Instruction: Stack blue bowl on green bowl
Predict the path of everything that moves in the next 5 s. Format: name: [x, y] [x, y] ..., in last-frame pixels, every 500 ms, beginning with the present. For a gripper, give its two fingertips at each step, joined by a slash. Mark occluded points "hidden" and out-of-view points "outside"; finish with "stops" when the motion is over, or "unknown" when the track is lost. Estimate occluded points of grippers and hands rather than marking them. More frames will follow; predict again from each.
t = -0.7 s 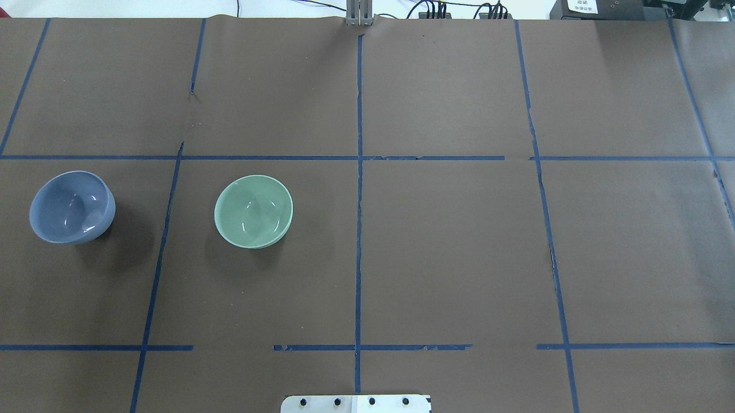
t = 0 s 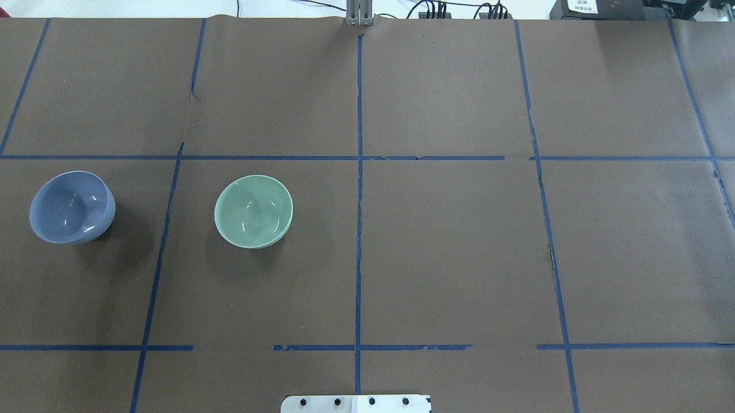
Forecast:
blue bowl: [72, 208] [72, 208] [72, 208] [72, 208] [73, 206] [75, 203] [68, 201] [31, 161] [62, 147] [150, 164] [218, 180]
black robot gripper: outside outside outside [32, 177]/[1, 185] [51, 193]/[15, 198] [51, 200]/[31, 204] [43, 202]/[29, 205] outside outside [156, 184]/[142, 186] [188, 190]/[176, 193]

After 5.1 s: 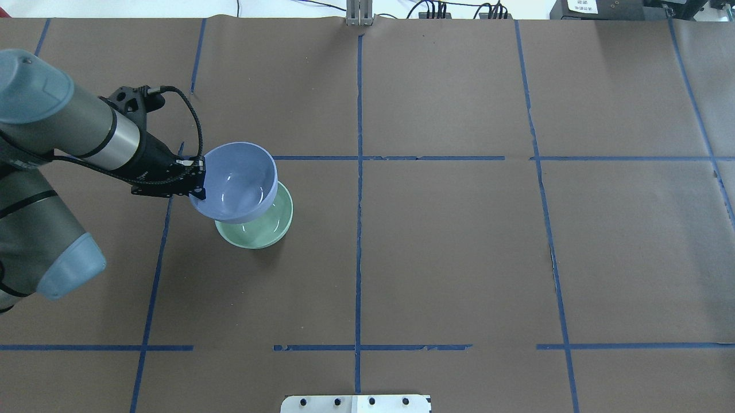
blue bowl: [233, 184] [242, 193] [247, 201] [252, 209] stops
black robot gripper: [204, 194]/[193, 197] [213, 203]/[203, 206] [223, 199]/[196, 207] [231, 192]/[187, 203] [147, 128]/[99, 133] outside outside outside outside outside outside

